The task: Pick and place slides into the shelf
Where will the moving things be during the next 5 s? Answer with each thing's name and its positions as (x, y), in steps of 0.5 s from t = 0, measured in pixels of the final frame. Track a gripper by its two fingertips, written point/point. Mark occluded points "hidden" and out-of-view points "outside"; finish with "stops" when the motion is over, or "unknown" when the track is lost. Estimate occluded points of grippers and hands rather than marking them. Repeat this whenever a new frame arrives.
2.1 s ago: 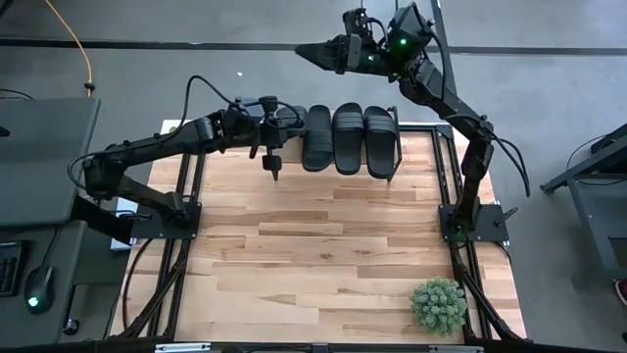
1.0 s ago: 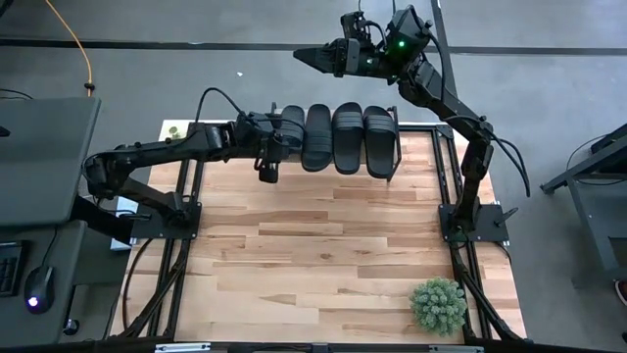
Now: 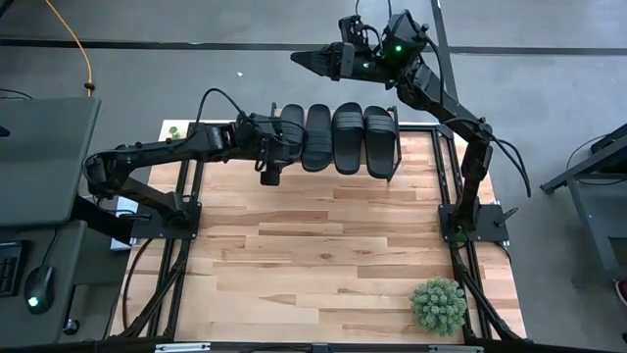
robot's left gripper: (293, 145)/(293, 162) (293, 148)/(293, 166) (283, 129)/(286, 148) (267, 120)/(272, 140) (250, 104)/(257, 121) (240, 105)/(247, 120) stops
robot's right gripper: (294, 55)/(291, 57) (291, 61)/(289, 63) (288, 74)/(289, 76) (294, 101)/(302, 98) (287, 127)/(297, 120) (289, 143)/(299, 134) (292, 147)/(302, 138) (292, 142)/(302, 134) (282, 138)/(292, 130) (287, 143)/(297, 134) (292, 149)/(302, 140)

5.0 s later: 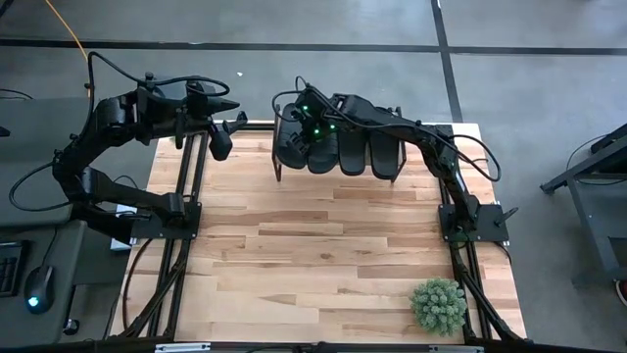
robot's left gripper: (240, 106)/(247, 121) (240, 106)/(247, 121) (239, 106)/(247, 121) (238, 108)/(246, 123) (241, 112)/(247, 128) (233, 115)/(237, 131) (229, 122)/(231, 139) (223, 129)/(222, 147) (212, 129)/(207, 148) (214, 137)/(207, 154) (227, 146)/(220, 160)
robot's right gripper: (292, 149)/(302, 140) (297, 151)/(307, 141) (287, 147)/(297, 138) (277, 162)/(285, 152) (272, 167)/(280, 157) (266, 154)/(273, 144) (270, 147)/(275, 136) (288, 153)/(288, 138) (309, 153)/(306, 135) (341, 139)/(336, 119) (345, 129)/(340, 110)

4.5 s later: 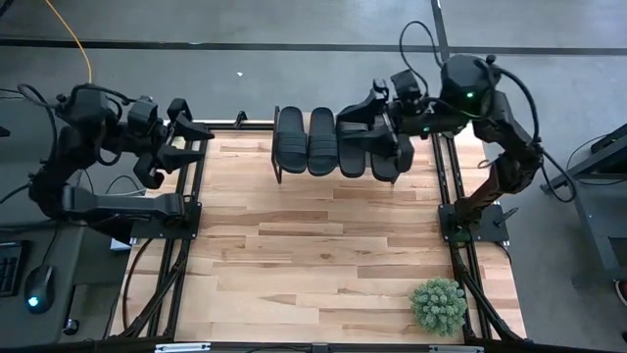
robot's left gripper: (214, 137)/(207, 154) (227, 146)/(220, 160) (232, 149)/(229, 165) (217, 142)/(214, 158) (214, 144)/(212, 161) (201, 139)/(199, 155) (210, 151)/(208, 166) (221, 165)/(220, 178) (222, 169)/(219, 181) (231, 175)/(229, 186) (238, 180)/(236, 191)
robot's right gripper: (341, 139)/(336, 119) (345, 129)/(340, 110) (344, 130)/(340, 110) (347, 146)/(341, 126) (421, 120)/(413, 97) (454, 119)/(447, 96) (439, 148)/(430, 129) (443, 173)/(433, 156) (437, 176)/(427, 161) (435, 175)/(426, 161) (428, 175)/(419, 163)

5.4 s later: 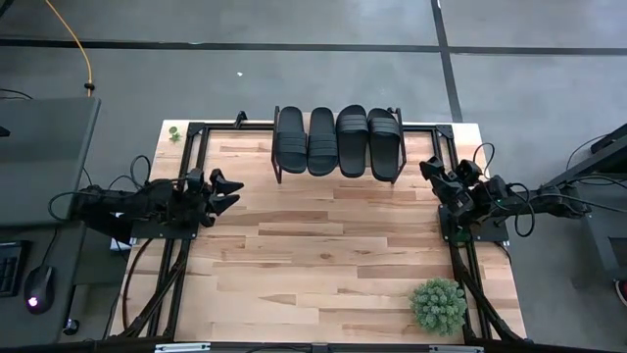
robot's left gripper: (243, 186)/(241, 196) (245, 189)/(242, 199) (246, 199)/(243, 212) (247, 205)/(244, 219) stops
robot's right gripper: (428, 176)/(418, 164) (417, 180)/(408, 168) (394, 194)/(391, 180) (385, 215)/(383, 201) (384, 220)/(382, 206) (388, 231)/(384, 216) stops

